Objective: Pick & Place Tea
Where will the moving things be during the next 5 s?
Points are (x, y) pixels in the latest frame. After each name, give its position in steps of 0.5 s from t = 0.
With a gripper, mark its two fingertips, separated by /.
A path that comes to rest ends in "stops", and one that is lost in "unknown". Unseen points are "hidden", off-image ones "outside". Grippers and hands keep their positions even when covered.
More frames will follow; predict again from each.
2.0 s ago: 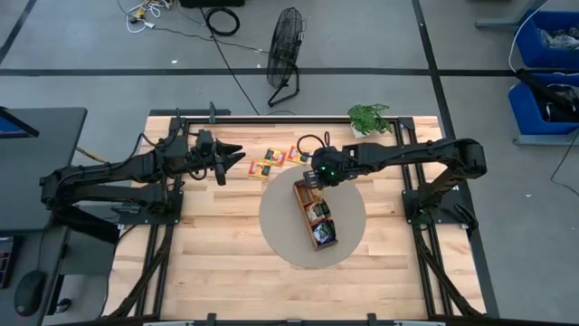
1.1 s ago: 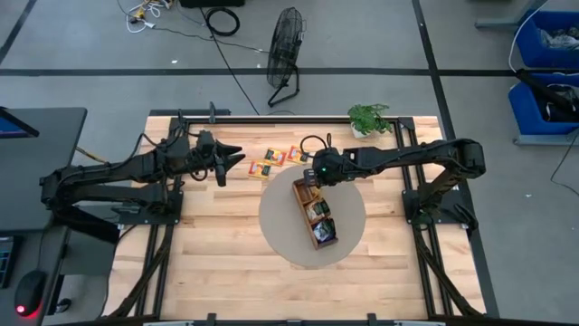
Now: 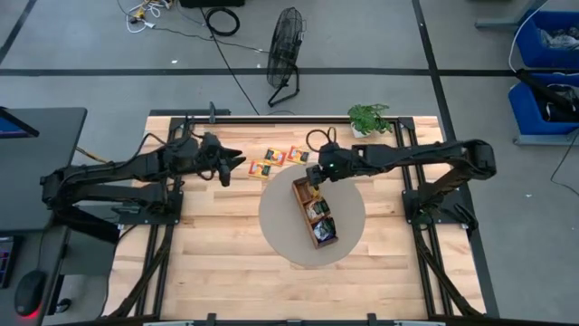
yellow and red tea packet: (260, 169) (260, 169) (260, 169) (260, 169) (260, 171) (259, 176) (260, 172) (264, 168) (269, 168) (274, 168) (277, 169)
robot's left gripper: (242, 152)/(246, 158) (250, 162)/(254, 165) (251, 153)/(259, 156) (255, 158)/(264, 161) (252, 167)/(259, 174) (256, 176)/(257, 177) (253, 169)/(254, 169) (270, 153)/(270, 153) (273, 162)/(274, 162) stops
robot's right gripper: (310, 175)/(321, 173) (315, 164)/(325, 160) (317, 164)/(326, 160) (318, 169)/(327, 164) (318, 169)/(328, 164) (318, 168)/(328, 163) (313, 161)/(322, 157) (298, 152)/(306, 152) (284, 166)/(291, 166) (285, 167)/(287, 167) (282, 169)/(285, 170)

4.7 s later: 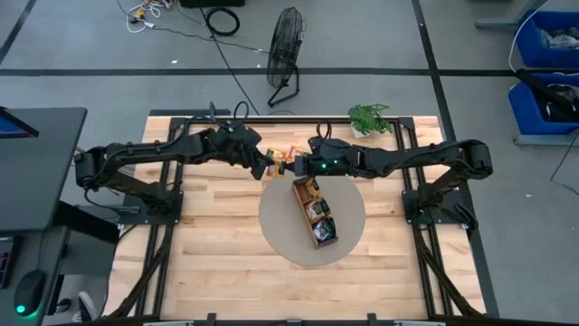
yellow and red tea packet: (276, 168) (278, 171) (287, 173) (312, 174) (307, 183) (306, 185) stops
robot's left gripper: (273, 162)/(274, 162) (273, 162)/(274, 162) (272, 162)/(275, 166) (263, 162)/(268, 168) (260, 155)/(264, 161) (260, 155)/(264, 161) (260, 155)/(264, 161) (260, 155)/(264, 161) (260, 150)/(264, 156) (259, 144)/(266, 145) (268, 149)/(275, 148)
robot's right gripper: (284, 166)/(286, 166) (282, 169)/(284, 170) (293, 175)/(293, 175) (318, 173)/(318, 173) (313, 185)/(313, 185) (314, 187)/(314, 187) (311, 185)/(311, 185) (309, 186)/(314, 184) (301, 177)/(309, 172) (312, 162)/(320, 157) (317, 168)/(326, 162)

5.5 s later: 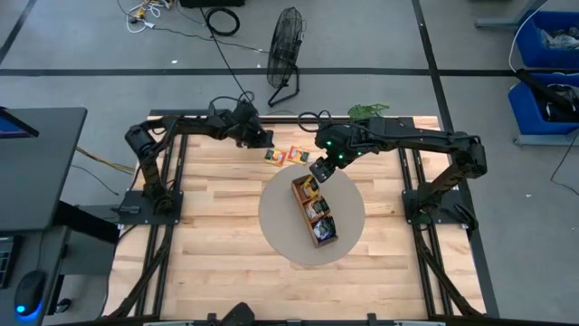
yellow and red tea packet: (275, 157) (275, 157) (275, 157) (276, 159) (278, 163) (278, 153) (282, 143) (290, 147) (298, 158) (299, 156) (304, 149)
robot's left gripper: (269, 147)/(275, 147) (269, 147)/(271, 151) (266, 152)/(270, 165) (269, 156)/(271, 170) (268, 166)/(269, 170) (270, 158)/(270, 158) (273, 135)/(273, 135) (285, 148)/(285, 148) (291, 154)/(291, 154) (290, 155)/(290, 156) (279, 148)/(280, 159)
robot's right gripper: (317, 171)/(325, 164) (316, 170)/(325, 164) (316, 171)/(325, 164) (316, 170)/(324, 163) (315, 170)/(324, 163) (313, 168)/(322, 161) (303, 146)/(310, 140) (302, 136)/(309, 134) (296, 154)/(301, 152) (296, 156)/(296, 156) (306, 145)/(306, 145)

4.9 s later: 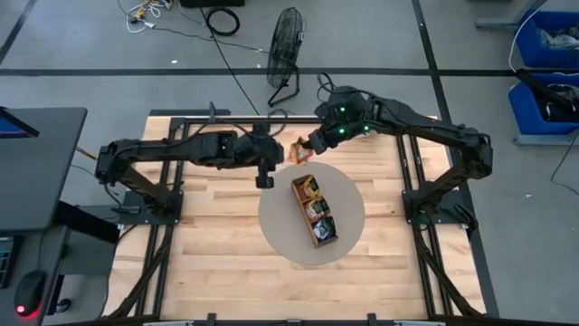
yellow and red tea packet: (302, 150) (304, 145) (299, 136) (293, 128) (289, 133) (282, 142) (278, 155) (274, 168) (275, 169) (282, 161) (295, 163)
robot's left gripper: (282, 149)/(283, 157) (282, 147)/(283, 158) (287, 130)/(285, 137) (288, 127)/(286, 134) (288, 132)/(288, 132) (279, 148)/(279, 148) (275, 164)/(275, 165) (273, 170)/(273, 170) (273, 170)/(273, 170) (273, 162)/(273, 167) (267, 128)/(268, 135)
robot's right gripper: (302, 148)/(302, 148) (308, 138)/(308, 138) (302, 134)/(302, 134) (294, 126)/(294, 126) (291, 127)/(291, 127) (305, 139)/(308, 134) (291, 146)/(295, 138) (277, 166)/(280, 156) (275, 167)/(276, 162) (282, 158)/(282, 158) (309, 137)/(309, 137)

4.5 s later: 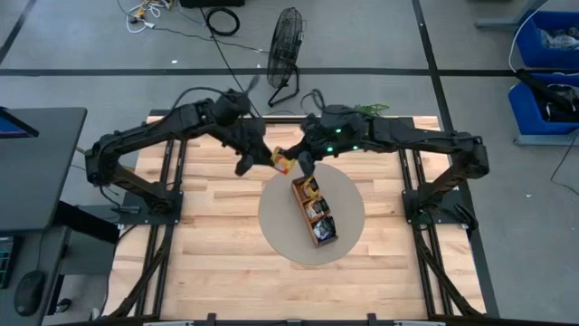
yellow and red tea packet: (282, 160) (295, 163) (308, 167) (307, 185) (305, 188) stops
robot's left gripper: (274, 160)/(273, 166) (266, 127)/(267, 134) (244, 131)/(246, 137) (239, 131)/(241, 137) (239, 132)/(241, 137) (239, 132)/(241, 137) (239, 132)/(241, 138) (239, 135)/(241, 140) (238, 133)/(241, 138) (260, 141)/(264, 143) (277, 132)/(284, 132)
robot's right gripper: (283, 156)/(283, 156) (310, 137)/(310, 137) (313, 162)/(313, 162) (311, 177)/(311, 177) (310, 181)/(310, 181) (309, 184)/(311, 183) (306, 187)/(311, 183) (302, 173)/(308, 170) (308, 153)/(315, 150) (307, 151)/(313, 149) (325, 151)/(331, 148)

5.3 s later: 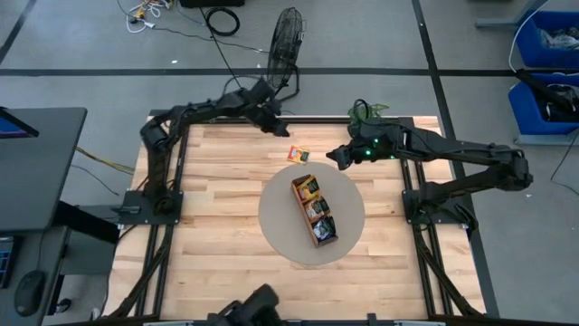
robot's left gripper: (282, 134)/(290, 136) (292, 140)/(297, 149) (294, 145)/(299, 155) (292, 150)/(296, 160) (307, 152)/(314, 161) (306, 155)/(311, 157) (281, 150)/(281, 150) (279, 143)/(279, 143) (309, 129)/(309, 129) (319, 139)/(319, 139) (311, 151)/(311, 151)
robot's right gripper: (326, 155)/(333, 152) (327, 159)/(333, 156) (330, 163)/(337, 160) (329, 164)/(336, 160) (329, 167)/(336, 164) (341, 158)/(347, 155) (344, 158)/(350, 153) (344, 156)/(351, 152) (344, 155)/(351, 151) (349, 149)/(357, 147) (362, 143)/(370, 139)

